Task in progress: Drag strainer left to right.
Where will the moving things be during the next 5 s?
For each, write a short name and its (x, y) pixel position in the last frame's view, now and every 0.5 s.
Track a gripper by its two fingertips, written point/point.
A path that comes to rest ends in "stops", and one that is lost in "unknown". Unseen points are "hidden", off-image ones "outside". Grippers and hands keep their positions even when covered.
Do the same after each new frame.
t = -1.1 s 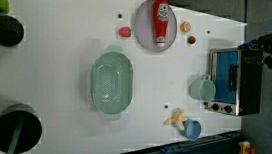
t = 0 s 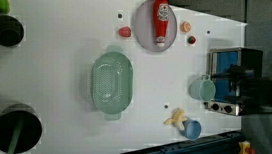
green oval strainer: (112, 83) (112, 83) (112, 83) (115, 81) (126, 81) (140, 83) (153, 83) (166, 82) (179, 81) (184, 81) (184, 81)
black robot gripper: (211, 77)/(224, 99) (133, 87)/(145, 109) (107, 86)/(115, 107) (111, 78)/(116, 98) (125, 74)/(128, 93) (140, 76)/(141, 94) (153, 76)/(154, 94) (167, 75)/(168, 92) (181, 74)/(181, 91) (184, 77)/(187, 93) outside

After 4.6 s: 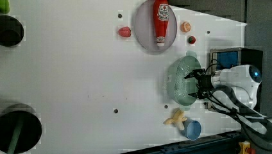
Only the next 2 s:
black robot gripper: (184, 78)/(188, 94) outside outside outside (252, 82)/(266, 98)

